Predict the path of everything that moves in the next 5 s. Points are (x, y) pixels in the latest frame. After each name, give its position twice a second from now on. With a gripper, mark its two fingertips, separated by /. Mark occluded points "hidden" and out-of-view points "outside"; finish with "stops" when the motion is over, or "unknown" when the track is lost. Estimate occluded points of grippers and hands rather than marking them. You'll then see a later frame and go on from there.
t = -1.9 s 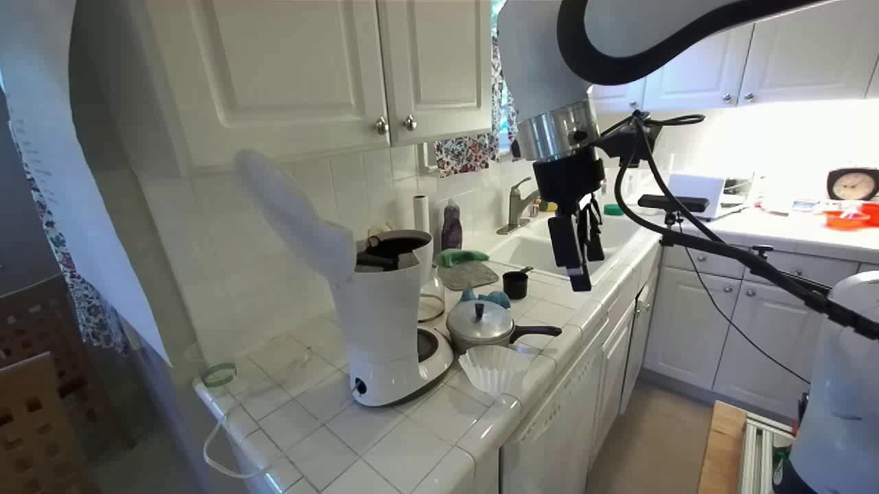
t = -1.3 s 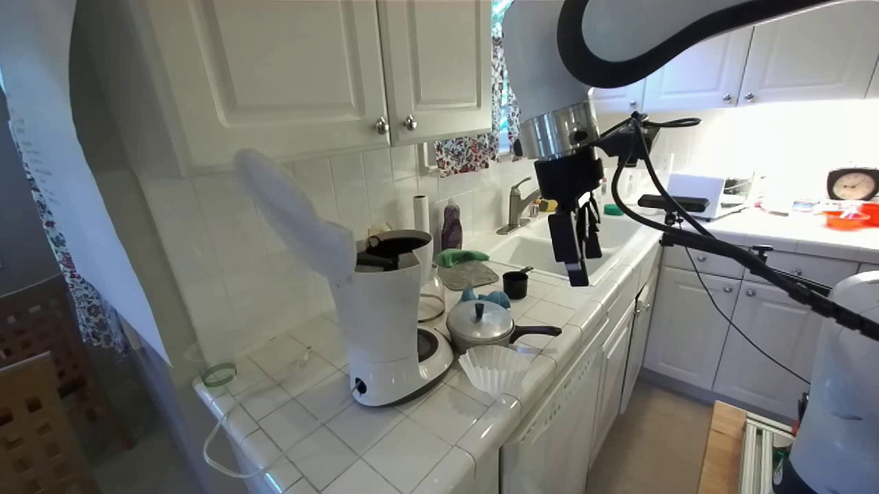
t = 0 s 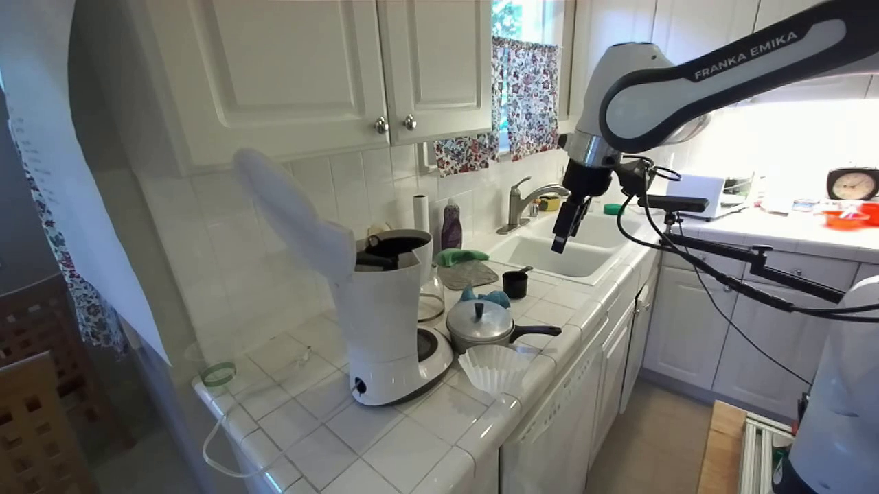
gripper: (570, 235)/(557, 251) (567, 222)/(552, 236) (583, 216)/(563, 226) (574, 207)/(554, 217) (555, 213)/(538, 221) (549, 210)/(532, 220) (551, 215)/(533, 222) (556, 221)/(538, 228) (551, 235)/(534, 242) (542, 246)/(524, 252) (537, 256)/(521, 261)

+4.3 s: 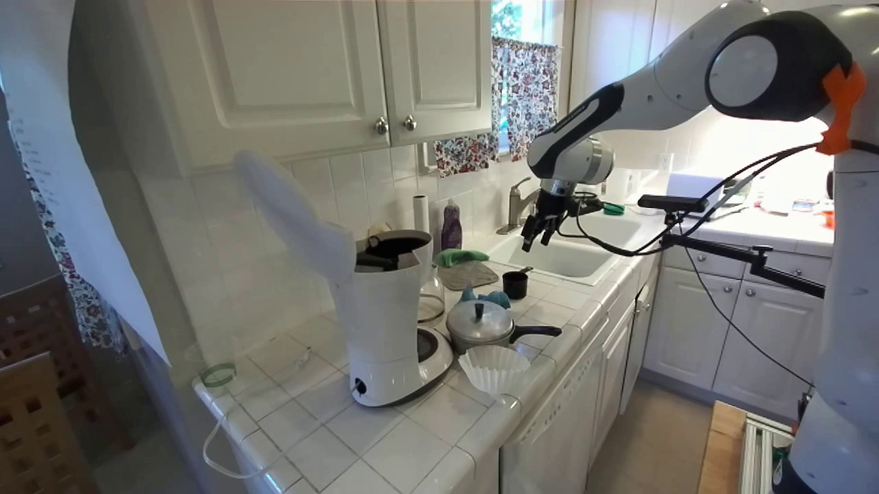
gripper: (544, 245)/(527, 251) (539, 252)/(522, 258) (533, 262)/(518, 268) (532, 269)/(516, 274) (525, 269)/(509, 275) (523, 272)/(508, 278) stops

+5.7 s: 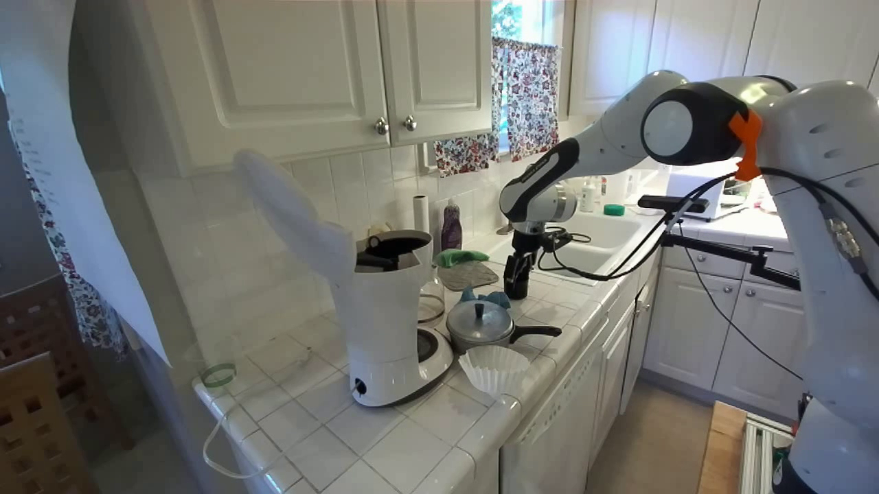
gripper: (524, 280)/(511, 289) (524, 274)/(512, 284) (531, 278)/(520, 288) (533, 282)/(523, 292) (534, 282)/(524, 293) (531, 271)/(520, 282) (532, 276)/(522, 287) (532, 278)/(522, 290) (535, 280)/(525, 291) stops

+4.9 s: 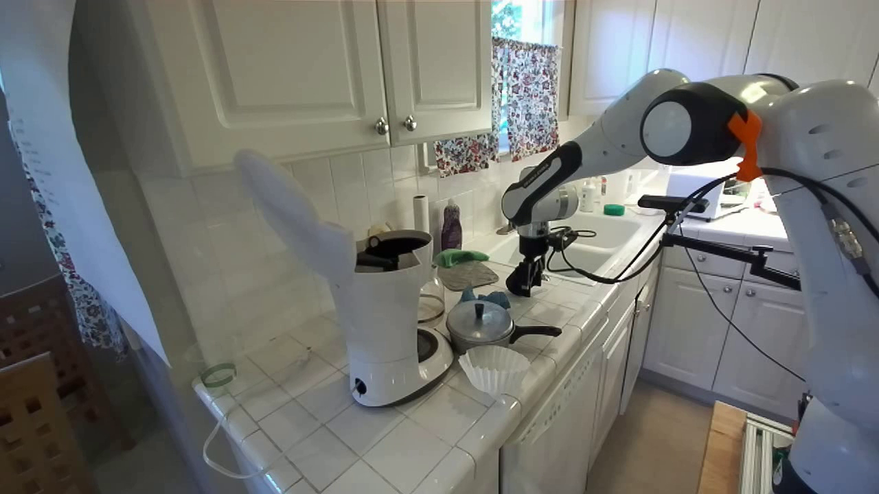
gripper: (538, 285)/(527, 296) (537, 287)/(527, 297) (537, 289)/(527, 299) (538, 290)/(528, 300) (534, 284)/(525, 295) (526, 267)/(516, 279) (530, 274)/(520, 285) stops

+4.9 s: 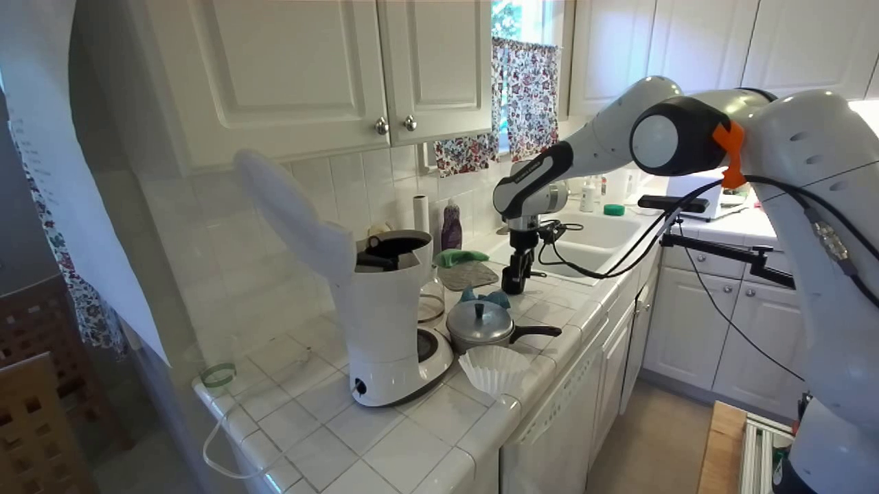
gripper: (527, 278)/(518, 288) (529, 283)/(520, 293) (530, 287)/(521, 297) (529, 283)/(520, 294) (532, 278)/(522, 290) (536, 277)/(526, 289) (532, 270)/(519, 282) (523, 262)/(510, 274) (503, 266)/(487, 273) (517, 248)/(501, 261) (537, 251)/(523, 266)

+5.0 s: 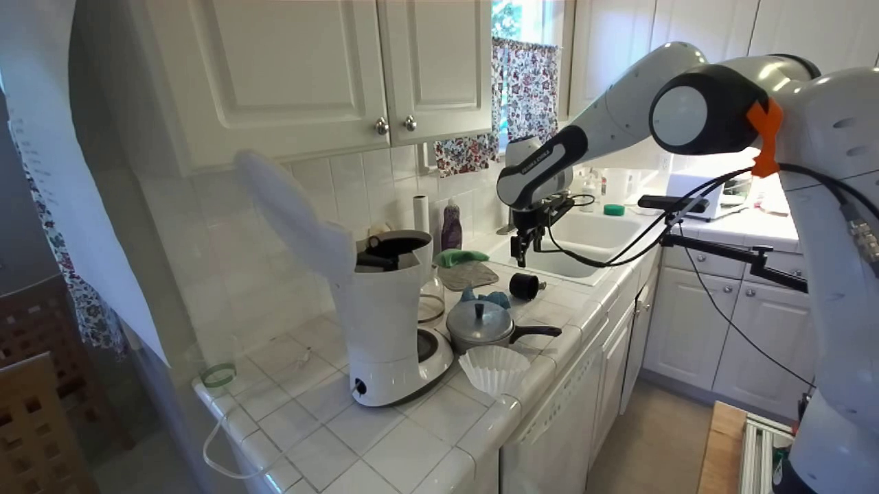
blue cloth: (485, 302) (485, 302) (485, 302) (485, 302) (485, 302) (485, 302) (485, 302) (488, 302) (497, 302) (514, 300) (542, 295)
gripper: (537, 251)/(523, 266) (536, 265)/(524, 280) (535, 275)/(526, 289) (528, 272)/(523, 279) (526, 270)/(524, 273) (501, 263)/(492, 274) (506, 279)/(487, 289) (499, 295)/(480, 299) (496, 302)/(488, 303) (516, 293)/(515, 293) (549, 280)/(548, 281)

